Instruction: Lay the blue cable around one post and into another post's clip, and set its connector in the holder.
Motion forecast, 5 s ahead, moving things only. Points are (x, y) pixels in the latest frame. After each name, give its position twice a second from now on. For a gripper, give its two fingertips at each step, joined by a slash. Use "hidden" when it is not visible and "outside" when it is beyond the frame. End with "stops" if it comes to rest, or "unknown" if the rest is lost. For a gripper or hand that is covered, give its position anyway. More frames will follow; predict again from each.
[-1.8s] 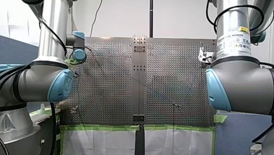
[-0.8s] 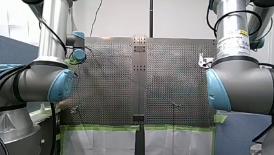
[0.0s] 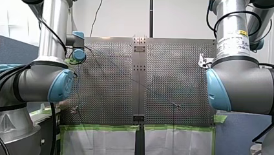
left gripper: (80, 57)/(82, 57) (80, 57)/(82, 57) (80, 57)/(82, 57) (80, 57)/(81, 57) (80, 57)/(81, 57) (79, 57)/(81, 57) (79, 56)/(82, 57) (78, 56)/(82, 57) (76, 56)/(83, 57) stops

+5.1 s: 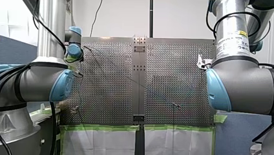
left gripper: (74, 57)/(82, 59) (73, 51)/(80, 53) (71, 46)/(78, 48) (70, 40)/(77, 42) (71, 33)/(77, 35) (73, 29)/(78, 31) (77, 30)/(80, 31) (79, 33)/(82, 35) (80, 34)/(82, 35) stops

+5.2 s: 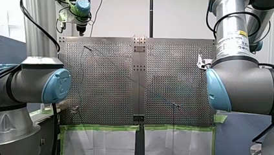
left gripper: (80, 35)/(83, 36) (80, 35)/(82, 36) (79, 35)/(81, 36) (79, 35)/(81, 36) (78, 35)/(81, 36) (78, 35)/(81, 36) (81, 37)/(83, 38) (95, 47)/(97, 48) (101, 64)/(103, 65) (105, 81)/(107, 83) (106, 90)/(108, 93)

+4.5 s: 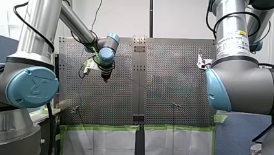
left gripper: (105, 81)/(107, 83) (106, 90)/(108, 93) (108, 99)/(109, 103) (109, 107)/(110, 113) (113, 106)/(113, 113) (117, 104)/(117, 112) (120, 98)/(121, 107) (120, 92)/(121, 102) (119, 87)/(120, 96) (117, 82)/(118, 92) (114, 85)/(115, 94)

